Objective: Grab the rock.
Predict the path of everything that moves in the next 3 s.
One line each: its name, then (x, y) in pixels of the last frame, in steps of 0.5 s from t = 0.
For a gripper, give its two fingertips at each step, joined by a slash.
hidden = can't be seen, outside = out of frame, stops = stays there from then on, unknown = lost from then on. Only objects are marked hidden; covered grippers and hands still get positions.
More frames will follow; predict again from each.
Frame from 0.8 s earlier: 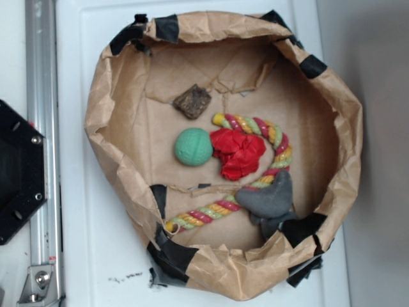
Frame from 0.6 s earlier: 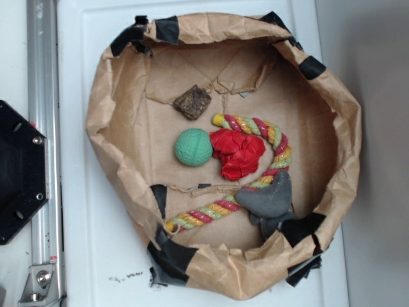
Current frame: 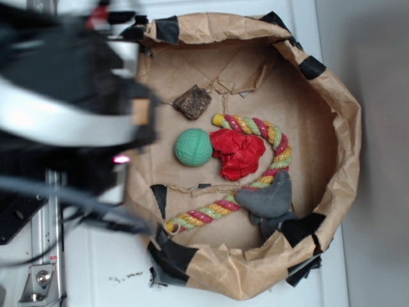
green rubber ball: (194, 147) (192, 146) (186, 138) (184, 133) (185, 132) (187, 135) (190, 142)
black robot gripper: (146, 112)/(134, 19) (193, 113)/(242, 108) (181, 102)/(221, 97) (175, 96)/(206, 92) (174, 94)/(199, 89) (175, 91)/(199, 86) (174, 90)/(198, 83)

